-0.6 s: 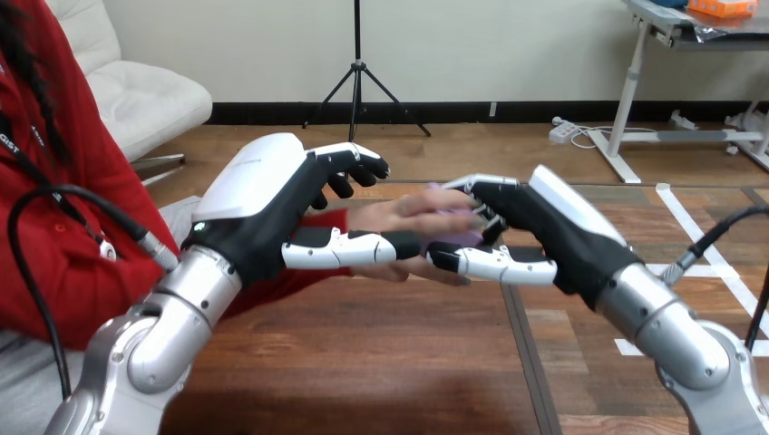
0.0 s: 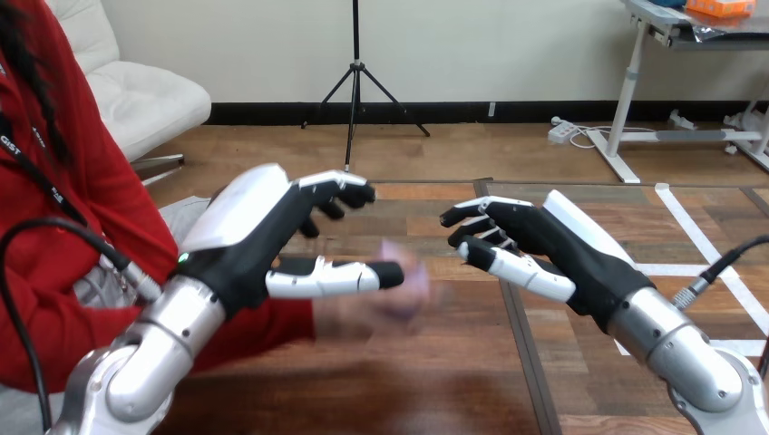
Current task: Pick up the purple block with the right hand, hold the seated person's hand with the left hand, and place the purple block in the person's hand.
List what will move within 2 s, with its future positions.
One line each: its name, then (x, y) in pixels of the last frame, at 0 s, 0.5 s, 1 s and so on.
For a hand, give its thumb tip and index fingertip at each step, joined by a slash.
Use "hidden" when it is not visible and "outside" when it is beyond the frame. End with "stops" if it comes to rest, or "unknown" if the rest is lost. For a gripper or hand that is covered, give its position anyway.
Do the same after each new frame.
purple block: (400, 279) (368, 319) (355, 335) stops
left robot hand: (401, 274)/(371, 196) (394, 290)/(369, 217) (372, 297)/(359, 235) (341, 298)/(345, 250) (309, 299)/(330, 264)
right robot hand: (461, 246)/(442, 221) (478, 251)/(455, 224) (509, 257)/(477, 228) (550, 265)/(506, 234) (591, 272)/(535, 240)
person's hand: (390, 258)/(427, 293) (359, 290)/(399, 328) (347, 303)/(387, 340) (348, 303)/(385, 337) (349, 304)/(383, 335)

